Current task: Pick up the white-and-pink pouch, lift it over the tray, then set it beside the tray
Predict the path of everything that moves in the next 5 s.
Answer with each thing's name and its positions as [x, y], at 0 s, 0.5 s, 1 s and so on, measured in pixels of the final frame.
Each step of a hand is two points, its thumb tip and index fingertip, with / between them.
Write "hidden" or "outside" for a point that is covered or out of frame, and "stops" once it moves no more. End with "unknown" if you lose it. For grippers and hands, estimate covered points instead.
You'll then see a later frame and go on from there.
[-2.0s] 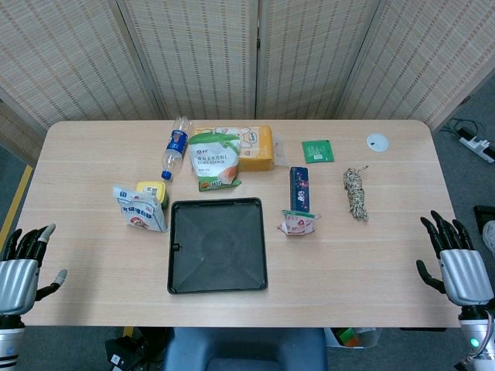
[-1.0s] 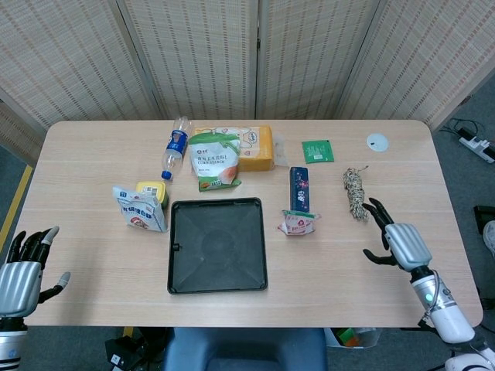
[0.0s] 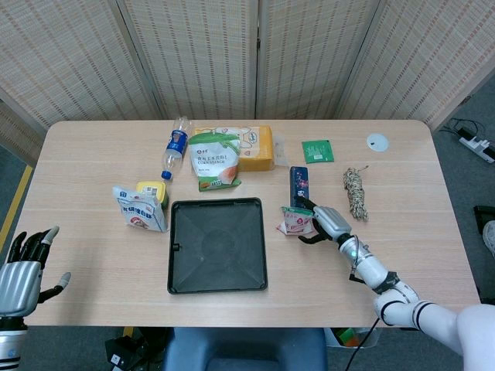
white-and-pink pouch: [298, 221] [285, 230] [286, 243] [284, 252] [284, 251] [284, 251] [277, 265] [272, 273] [272, 271] [267, 277] [267, 278]
right robot hand: [299, 237]/[299, 199] [287, 243]/[288, 214] [291, 257]/[288, 222] [294, 272]/[288, 233] [298, 273]/[290, 231] [307, 281]/[302, 243] [299, 297]/[287, 256] [290, 300]/[267, 259] [292, 296]/[269, 254] [288, 297]/[264, 256] [289, 293]/[268, 252]

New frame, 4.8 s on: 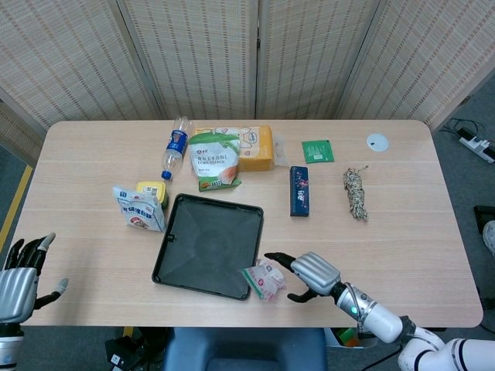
white-and-pink pouch: [265, 280] [271, 274] [269, 277] [269, 276] [273, 274] [273, 275] [274, 274] [283, 266] [275, 239] [252, 229] [244, 219]
right robot hand: [288, 296]/[265, 255] [291, 288]/[272, 247] [285, 291]/[266, 253] [282, 292]/[262, 257] [286, 291]/[266, 258] [286, 291]/[266, 259] [286, 288]/[268, 257] [297, 278]/[278, 247] [292, 247]/[271, 219] [269, 237]/[250, 210] [263, 220]/[237, 206]

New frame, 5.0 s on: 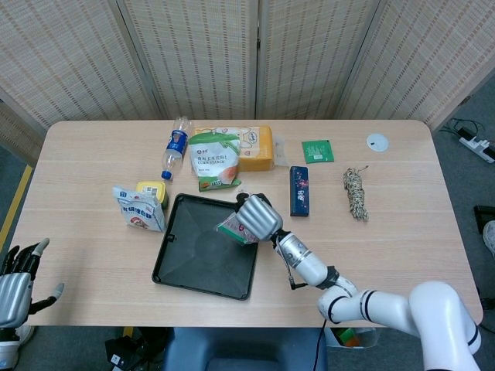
white-and-pink pouch: [244, 219] [244, 214] [245, 212] [248, 209] [248, 209] [244, 207] [243, 208] [244, 207] [244, 209] [245, 209] [244, 216]
right robot hand: [263, 220]/[237, 206] [264, 209]/[244, 194] [262, 206]/[245, 191] [266, 209]/[248, 190] [266, 209]/[247, 190] [262, 207]/[243, 189] [261, 208]/[241, 190] [262, 207]/[244, 189] [261, 207]/[245, 190] [261, 209]/[247, 193] [266, 209]/[245, 196]

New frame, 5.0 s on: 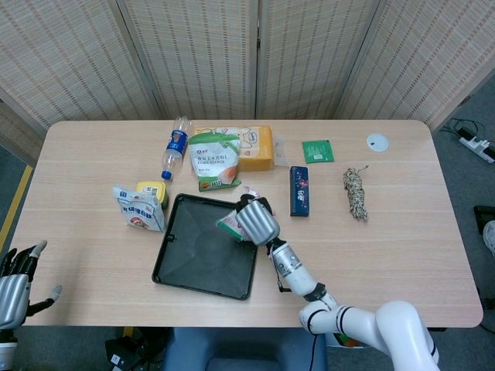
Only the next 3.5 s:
white-and-pink pouch: [244, 216] [260, 219] [275, 222] [281, 225] [277, 231] [272, 233] [274, 229] [274, 229]
left robot hand: [60, 287]/[45, 242] [61, 285]/[48, 240] [65, 284]/[52, 239] [69, 284]/[57, 238] [69, 285]/[58, 239] [70, 285]/[58, 239] [74, 282]/[63, 236] [77, 279]/[67, 233]
right robot hand: [266, 209]/[245, 196] [273, 225]/[262, 202] [280, 235]/[278, 208] [285, 237]/[289, 213] [282, 242]/[284, 218] [282, 245]/[277, 218] [297, 240]/[290, 210] [313, 240]/[307, 209]

